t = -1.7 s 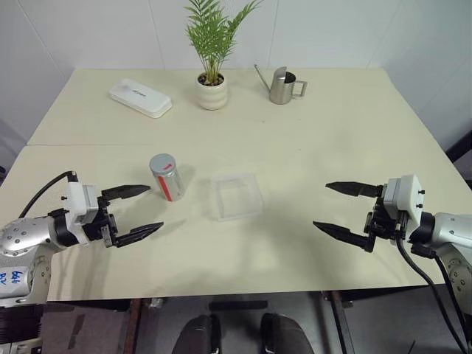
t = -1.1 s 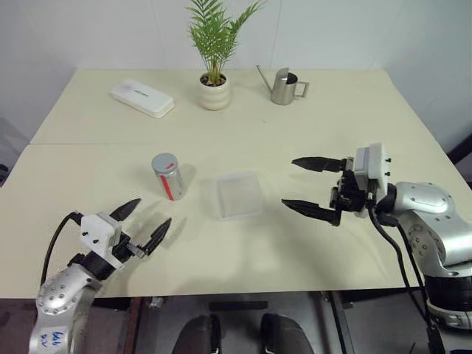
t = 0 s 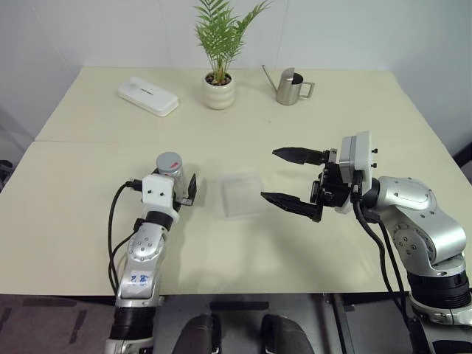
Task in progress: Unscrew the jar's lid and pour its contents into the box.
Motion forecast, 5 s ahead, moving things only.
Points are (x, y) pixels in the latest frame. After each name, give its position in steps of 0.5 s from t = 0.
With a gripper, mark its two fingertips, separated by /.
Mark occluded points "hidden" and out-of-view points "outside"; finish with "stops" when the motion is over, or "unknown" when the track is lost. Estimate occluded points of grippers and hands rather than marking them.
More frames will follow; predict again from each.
silver jar with red stripe: (170, 179) (171, 178) (173, 177) (191, 174) (201, 176) (207, 180) (213, 191) (213, 192) (208, 180) stops
gray lid with red mark: (165, 163) (168, 162) (170, 160) (186, 154) (196, 154) (203, 158) (210, 169) (211, 170) (205, 158) stops
left gripper: (159, 167)/(195, 173) (159, 164)/(190, 168) (159, 160)/(186, 162) (184, 156)/(204, 171) (197, 157)/(215, 176) (206, 160)/(223, 180) (221, 171)/(233, 194) (222, 173)/(233, 198) (215, 161)/(226, 183) (218, 160)/(230, 180) (219, 160)/(231, 181)
right gripper: (271, 152)/(260, 193) (267, 155)/(256, 195) (263, 157)/(251, 197) (216, 137)/(200, 171) (202, 137)/(187, 165) (198, 143)/(187, 167) (197, 154)/(198, 183) (197, 147)/(204, 185) (191, 129)/(188, 171) (192, 128)/(185, 167) (237, 121)/(229, 154)

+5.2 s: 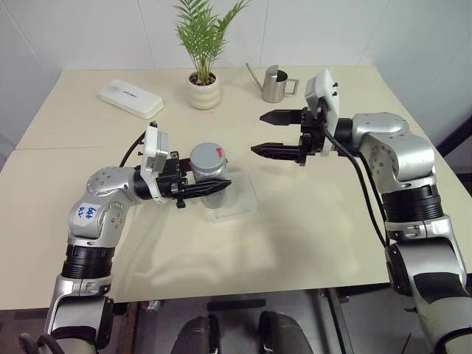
right gripper: (260, 118)/(250, 148) (220, 126)/(217, 161) (212, 130)/(208, 165) (228, 118)/(223, 153) (251, 110)/(241, 140) (207, 126)/(198, 162) (212, 133)/(205, 169) (229, 133)/(223, 166) (229, 140)/(228, 172) (216, 140)/(214, 170) (204, 141)/(200, 167)

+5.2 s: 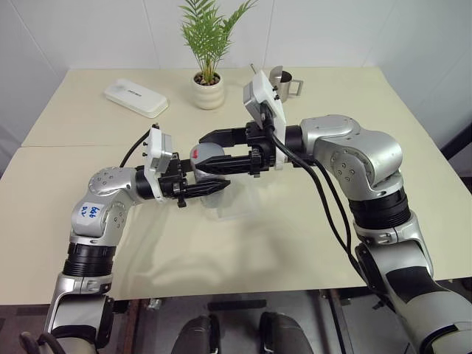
silver jar with red stripe: (211, 178) (203, 176) (196, 172) (197, 170) (201, 158) (217, 146) (242, 152) (236, 145) (164, 134) (111, 147) (102, 156)
gray lid with red mark: (207, 156) (270, 173) (335, 192) (338, 198) (338, 198) hidden hidden hidden hidden hidden hidden
left gripper: (219, 160)/(231, 182) (211, 157)/(224, 178) (204, 155)/(217, 175) (205, 152)/(218, 172) (207, 141)/(219, 161) (226, 132)/(235, 148) (254, 158)/(264, 155) (248, 148)/(258, 146) (163, 128)/(182, 130) (101, 137)/(127, 140) (101, 150)/(126, 160)
right gripper: (198, 141)/(195, 166) (267, 161)/(257, 178) (338, 181)/(321, 191) (335, 177)/(313, 194) (295, 168)/(282, 202) (294, 176)/(279, 208) (294, 173)/(277, 203) (291, 174)/(274, 203) (293, 178)/(278, 208) (295, 176)/(282, 206) (301, 170)/(289, 202)

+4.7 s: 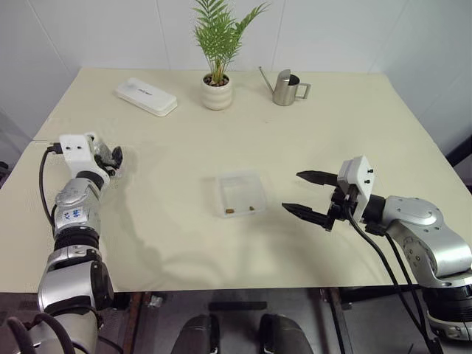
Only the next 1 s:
left gripper: (93, 145)/(119, 146) (106, 154)/(131, 169) (119, 164)/(142, 192)
right gripper: (296, 174)/(282, 204) (305, 168)/(293, 201) (315, 162)/(305, 198)

